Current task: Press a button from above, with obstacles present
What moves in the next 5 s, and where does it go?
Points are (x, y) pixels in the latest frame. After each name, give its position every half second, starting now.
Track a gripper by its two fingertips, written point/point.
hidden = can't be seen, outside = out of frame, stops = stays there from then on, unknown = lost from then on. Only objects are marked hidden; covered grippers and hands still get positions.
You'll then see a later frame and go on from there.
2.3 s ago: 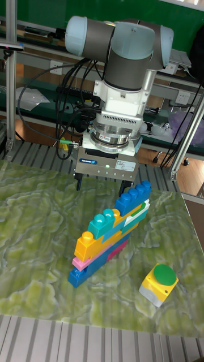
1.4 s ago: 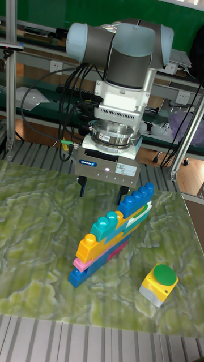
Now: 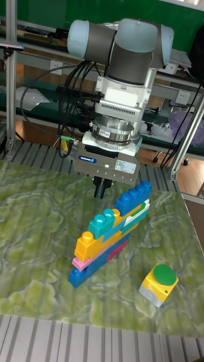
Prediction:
two-finger robot gripper: (96, 197)/(101, 198) (95, 197)/(101, 198) (95, 197)/(101, 198) (95, 197)/(100, 198) (94, 196)/(99, 197) (96, 190)/(102, 191) (112, 188)/(118, 189) (122, 194)/(128, 194) (132, 200)/(138, 200) (136, 208)/(142, 209) (148, 224)/(154, 224)

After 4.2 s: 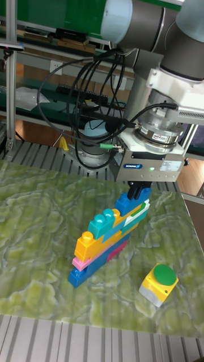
two-finger robot gripper: (130, 199)/(136, 199) (141, 214)/(147, 215) (152, 230)/(158, 230) (160, 248)/(165, 248) (163, 259)/(168, 258) (167, 267)/(171, 265) (169, 270)/(173, 267) (170, 272)/(173, 269) (167, 272)/(171, 269) (164, 269)/(168, 266) (161, 267)/(165, 264)

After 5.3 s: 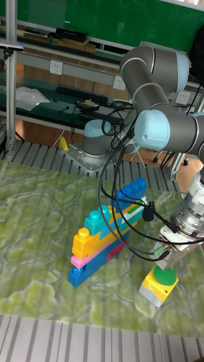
two-finger robot gripper: (160, 266)/(164, 263) (160, 263)/(164, 260) (163, 265)/(166, 262) (165, 269)/(169, 266) (166, 271)/(169, 268) (164, 273)/(168, 270) (163, 274)/(167, 271) (163, 275)/(167, 272) (165, 275)/(168, 272) (169, 273)/(173, 270) (172, 271)/(176, 269)

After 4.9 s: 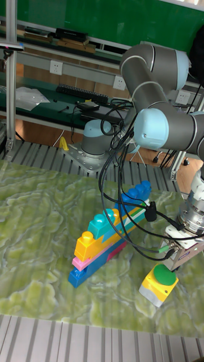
two-finger robot gripper: (172, 272)/(176, 269) (171, 268)/(176, 266) (170, 266)/(174, 264) (166, 264)/(171, 262) (163, 262)/(168, 260) (162, 261)/(167, 260) (163, 262)/(168, 261) (163, 263)/(168, 262) (162, 263)/(168, 262) (163, 259)/(168, 258) (164, 247)/(170, 246)

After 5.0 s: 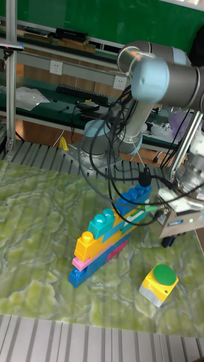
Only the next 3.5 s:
two-finger robot gripper: (164, 247)/(170, 246) (145, 228)/(151, 228) (130, 220)/(136, 220) (115, 214)/(122, 214) (110, 211)/(116, 211) (111, 211)/(117, 211) (92, 208)/(98, 208) (73, 205)/(80, 205)

